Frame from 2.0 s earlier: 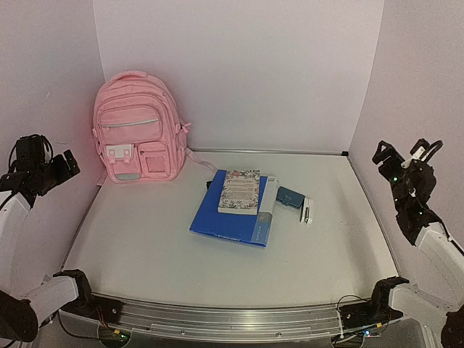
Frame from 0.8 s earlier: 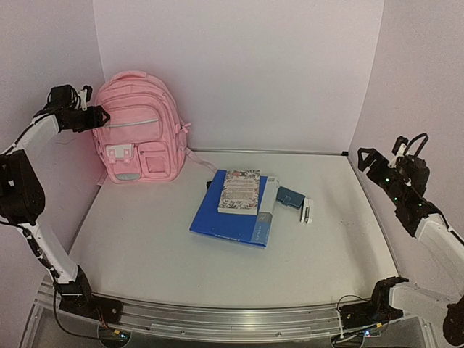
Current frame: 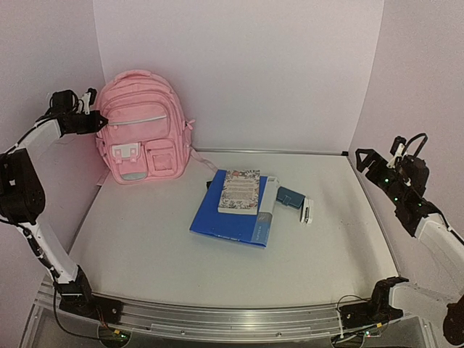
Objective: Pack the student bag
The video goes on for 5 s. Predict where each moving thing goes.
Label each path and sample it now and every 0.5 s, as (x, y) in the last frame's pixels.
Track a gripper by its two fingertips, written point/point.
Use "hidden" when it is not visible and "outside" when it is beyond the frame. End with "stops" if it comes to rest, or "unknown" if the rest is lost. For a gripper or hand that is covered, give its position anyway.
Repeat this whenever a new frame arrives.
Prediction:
pink backpack: (143, 128) (144, 128) (144, 128) (145, 129) (148, 130) (144, 139) (139, 156) (140, 163) (140, 165) stops
left gripper: (109, 121)/(107, 120) (110, 117)/(106, 113) (108, 111)/(102, 105) (112, 110)/(108, 107) (118, 112)/(117, 113) (118, 121)/(118, 123) (114, 133)/(114, 135) (113, 141)/(113, 143) (113, 145)/(113, 148) (113, 147)/(113, 150) (109, 148)/(108, 151)
right gripper: (359, 170)/(358, 149) (358, 171)/(357, 150) (358, 171)/(356, 150) (357, 171)/(356, 150) (356, 171)/(354, 150) (348, 174)/(341, 153) (328, 172)/(316, 150) (247, 173)/(242, 166) (205, 176)/(203, 173) (185, 187)/(185, 184) (184, 190)/(183, 188)

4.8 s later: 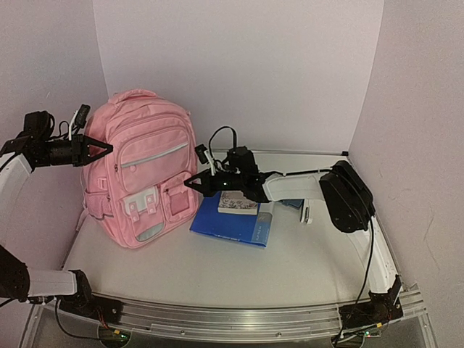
pink backpack: (139, 166) (139, 170) (149, 178) (156, 184) (156, 184) (156, 184) (156, 184) (157, 185) (161, 185) (168, 186) (169, 185)
blue folder: (236, 207) (238, 207) (242, 207) (245, 207) (245, 207) (245, 207) (245, 207) (246, 207) (248, 207) (253, 207) (253, 207)
left gripper: (113, 147)/(112, 150) (101, 149)/(100, 151) (101, 156)/(100, 157) (102, 160)/(101, 162) (102, 160)/(101, 162) (102, 160)/(101, 162) (103, 161)/(101, 162) (104, 161)/(102, 162) (108, 160)/(107, 162) (119, 157)/(117, 159) (119, 153)/(119, 156)
right gripper: (185, 184)/(184, 182) (181, 202)/(181, 200) (185, 204)/(184, 201) (201, 198)/(200, 194) (218, 199)/(217, 195) (214, 204)/(214, 201) (215, 202)/(215, 199) (219, 199)/(219, 197) (217, 178)/(217, 176) (201, 146)/(201, 144) (187, 143)/(187, 139)

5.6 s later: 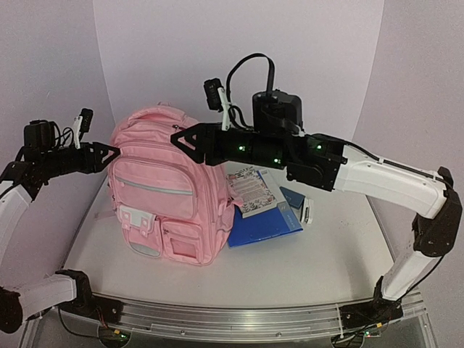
left gripper: (119, 149)/(120, 153) (109, 109)/(110, 113) (135, 95)/(135, 99) (150, 97)/(150, 102) (152, 108)/(151, 112) (142, 114)/(140, 118) (141, 123)/(141, 127) (141, 124)/(140, 129) (141, 126)/(140, 130) (143, 127)/(142, 130) (151, 126)/(150, 129)
right gripper: (171, 141)/(171, 136) (195, 154)/(194, 149) (196, 171)/(194, 166) (193, 174)/(192, 167) (186, 173)/(185, 167) (178, 151)/(177, 144) (173, 130)/(175, 124) (170, 134)/(171, 128) (174, 133)/(175, 129) (175, 129)/(175, 126) (163, 119)/(163, 116)

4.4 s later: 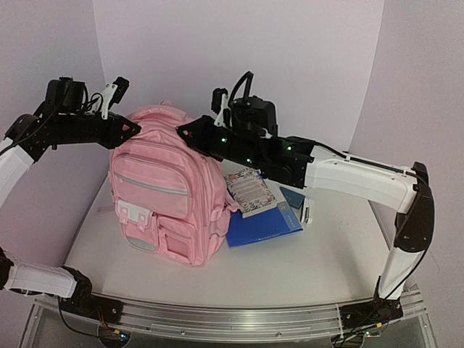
left gripper: (141, 128)/(140, 130) (151, 126)/(149, 129) (153, 128)/(151, 130) (145, 124)/(144, 129) (155, 128)/(154, 133) (160, 126)/(159, 131) (160, 126)/(159, 131) (153, 127)/(152, 131) (138, 130)/(138, 132) (133, 135)/(131, 137) (134, 128)/(133, 131)
right gripper: (177, 131)/(177, 128) (166, 119)/(166, 116) (151, 121)/(151, 117) (157, 129)/(158, 124) (181, 147)/(181, 141) (183, 148)/(184, 143) (185, 149)/(186, 143) (193, 147)/(193, 144) (194, 148)/(194, 144) (194, 149)/(194, 146) (199, 148)/(199, 145)

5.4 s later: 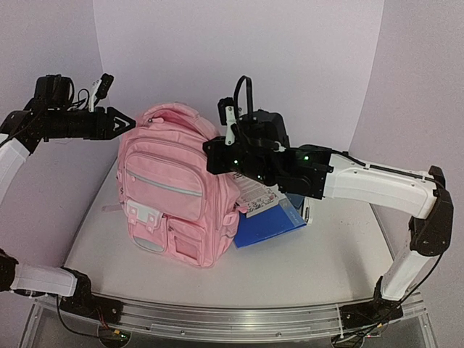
left gripper: (136, 122)/(135, 126) (145, 123)/(143, 128) (145, 122)/(143, 126) (138, 119)/(136, 123) (140, 119)/(139, 123) (143, 121)/(142, 126) (144, 124)/(142, 129) (140, 125)/(138, 129) (132, 128)/(130, 131) (120, 140)/(118, 143) (113, 145)/(108, 143)
right gripper: (203, 147)/(203, 144) (193, 149)/(193, 145) (190, 149)/(190, 144) (192, 147)/(192, 144) (193, 148)/(193, 144) (193, 148)/(193, 144) (195, 147)/(195, 144) (196, 148)/(196, 144) (196, 149)/(196, 145) (201, 149)/(201, 145) (201, 153)/(201, 149)

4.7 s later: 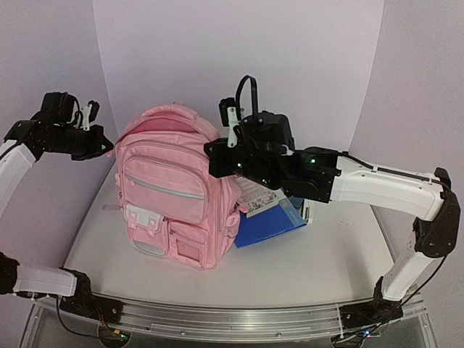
pink backpack: (177, 186) (176, 187) (175, 188) (176, 191) (177, 194) stops
left gripper: (114, 146)/(112, 149) (113, 144)/(105, 139) (111, 142)/(97, 130) (123, 139)/(103, 124) (132, 138)/(115, 129) (133, 141)/(127, 144) (132, 143)/(129, 148) stops
right gripper: (204, 149)/(204, 145) (199, 155)/(199, 152) (194, 162)/(194, 158) (187, 176)/(187, 172) (189, 180)/(189, 176) (201, 169)/(201, 163) (237, 172)/(241, 173) (270, 180)/(278, 186) (269, 193)/(274, 197) (268, 197)/(272, 201) (266, 197)/(272, 201)

